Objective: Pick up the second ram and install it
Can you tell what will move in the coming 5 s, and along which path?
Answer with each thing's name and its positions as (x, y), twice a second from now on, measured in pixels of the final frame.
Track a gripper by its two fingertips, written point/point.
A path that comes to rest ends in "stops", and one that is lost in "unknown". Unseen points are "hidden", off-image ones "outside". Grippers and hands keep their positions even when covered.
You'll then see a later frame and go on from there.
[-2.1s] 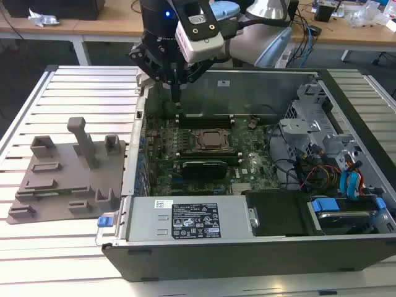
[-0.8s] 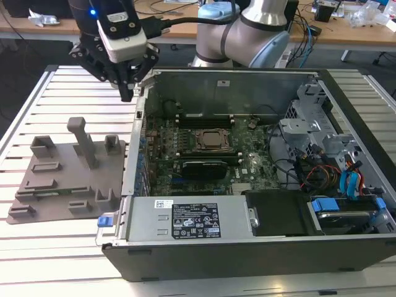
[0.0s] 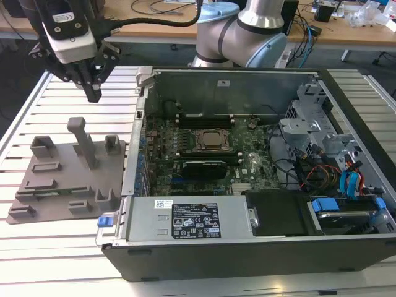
gripper: (98, 99)/(97, 99) (86, 99)/(86, 99) (72, 100)/(72, 100) (65, 103)/(65, 103) (55, 108)/(55, 108) (48, 112)/(48, 112) (46, 118)/(46, 118) (44, 123)/(44, 123) (42, 127)/(41, 127) stops

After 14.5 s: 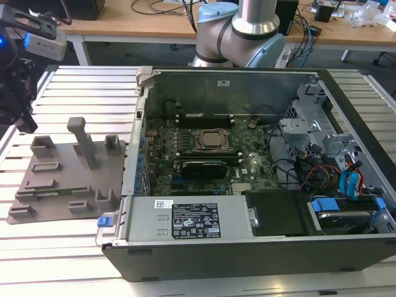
gripper: (34, 128)/(34, 128) (33, 128)/(33, 128) (33, 128)/(33, 129) (33, 129)/(33, 129) (33, 129)/(33, 129) (36, 123)/(29, 134) (38, 126)/(31, 137) (40, 130)/(34, 141) (41, 132)/(35, 144) (43, 134)/(37, 146) (44, 136)/(38, 147)

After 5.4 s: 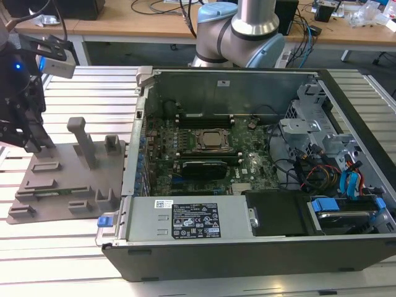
gripper: (45, 137)/(39, 149) (45, 139)/(40, 150) (46, 140)/(41, 152) (47, 142)/(42, 153) (48, 144)/(43, 155) (50, 146)/(45, 158) (51, 149)/(46, 160) (52, 150)/(47, 161) (53, 152)/(48, 163) (54, 154)/(49, 165) (56, 156)/(51, 167)

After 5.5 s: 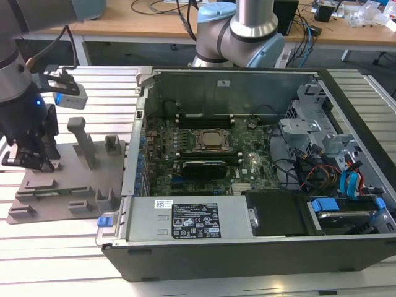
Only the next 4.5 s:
gripper: (56, 157)/(51, 168) (57, 159)/(52, 170) (59, 162)/(54, 173) (56, 171)/(51, 183) (58, 177)/(54, 189) (60, 182)/(55, 193) (60, 186)/(56, 197) (59, 191)/(58, 192) stops

